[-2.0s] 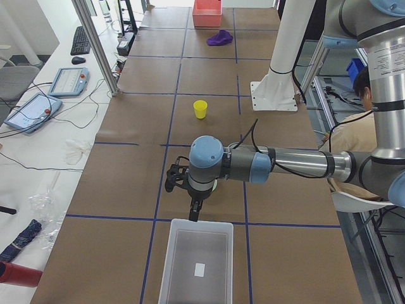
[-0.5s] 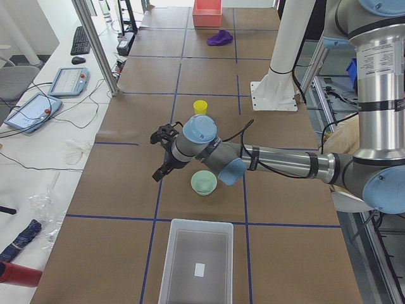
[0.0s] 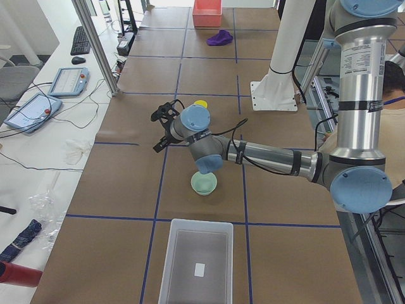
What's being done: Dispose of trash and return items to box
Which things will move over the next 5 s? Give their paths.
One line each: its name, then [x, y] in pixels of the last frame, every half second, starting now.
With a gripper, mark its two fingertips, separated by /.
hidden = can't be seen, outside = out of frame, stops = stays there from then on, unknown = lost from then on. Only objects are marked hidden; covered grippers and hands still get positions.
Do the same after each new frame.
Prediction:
yellow cup: [201, 109] [201, 109] [201, 109] [201, 109] [200, 107] [199, 107] [184, 125] [179, 159] [187, 215] [197, 235] [206, 243]
robot's left gripper: [158, 147]/[173, 134] [181, 124]/[190, 110] [199, 114]/[200, 101] [200, 115]/[198, 106] [202, 116]/[202, 113] [198, 111]/[198, 110] [176, 119]/[176, 118] [170, 159]/[170, 159] [175, 219]/[175, 218] [191, 243]/[192, 243] [201, 242]/[202, 241]
robot's right gripper: [208, 0]/outside [205, 5]/[205, 1] [205, 8]/[203, 3] [205, 8]/[204, 3] [205, 8]/[204, 3] [205, 8]/[204, 3] [205, 8]/[203, 4] [205, 10]/[203, 6] stops

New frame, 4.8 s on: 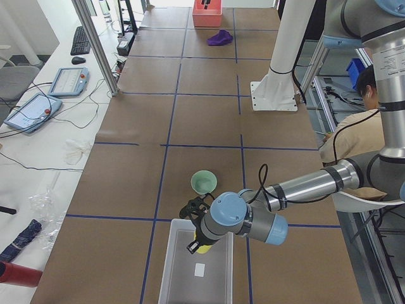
yellow cup: [204, 241] [210, 246] [216, 251] [217, 248] [218, 246] stops
purple cloth: [220, 39] [220, 39] [220, 39] [220, 39] [220, 39] [220, 39] [220, 39] [219, 38] [217, 28] [215, 13] [213, 3]
robot's left gripper: [197, 245]/[197, 245] [209, 241]/[209, 241] [213, 243]/[215, 241] [204, 236]/[209, 231] [179, 208]/[194, 192] [165, 189]/[182, 174] [161, 184]/[178, 170] [160, 184]/[177, 169] stops
robot's right gripper: [206, 11]/[203, 7] [206, 12]/[204, 7] [207, 12]/[204, 7] [206, 13]/[204, 8] [208, 18]/[206, 13] [218, 29]/[215, 24] [222, 38]/[219, 33] [219, 37]/[219, 37] [213, 18]/[212, 18] outside outside

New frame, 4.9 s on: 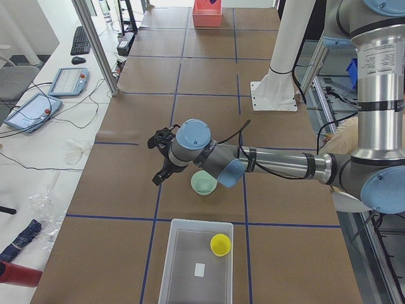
light green bowl: [204, 182] [204, 182] [204, 182] [204, 182] [204, 182] [204, 182] [206, 179] hidden hidden hidden [190, 239]
purple cloth: [213, 1] [212, 13] stops
robot's left gripper: [159, 182]/[176, 167] [160, 182]/[176, 167] [163, 180]/[176, 164] [185, 182]/[194, 165] [195, 193]/[201, 178] [200, 200]/[203, 187] [202, 192]/[203, 188] [206, 182]/[207, 182] [204, 184]/[205, 183] [187, 205]/[187, 204] [176, 236]/[176, 236]
robot's right gripper: outside outside [206, 1]/outside [207, 18]/[205, 13] [207, 22]/[205, 16] stops

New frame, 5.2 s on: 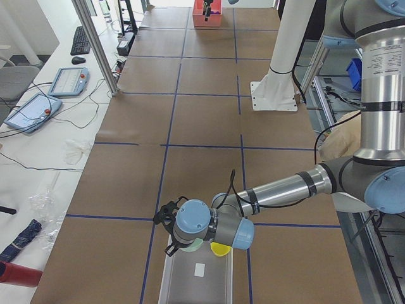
light green bowl: [190, 239] [190, 247] [189, 255] [189, 259] stops
robot's left gripper: [178, 244]/[178, 244] [176, 247]/[179, 244] [158, 225]/[173, 207] [167, 208]/[179, 188] [187, 221]/[193, 199] [189, 222]/[194, 200] [189, 223]/[194, 200] [188, 223]/[193, 200] [187, 222]/[192, 199] [185, 221]/[191, 198] [184, 221]/[190, 198]
robot's right gripper: [206, 23]/[205, 17] [206, 23]/[205, 17] [207, 22]/[205, 17] [212, 16]/[210, 12] [216, 6]/[214, 1] stops

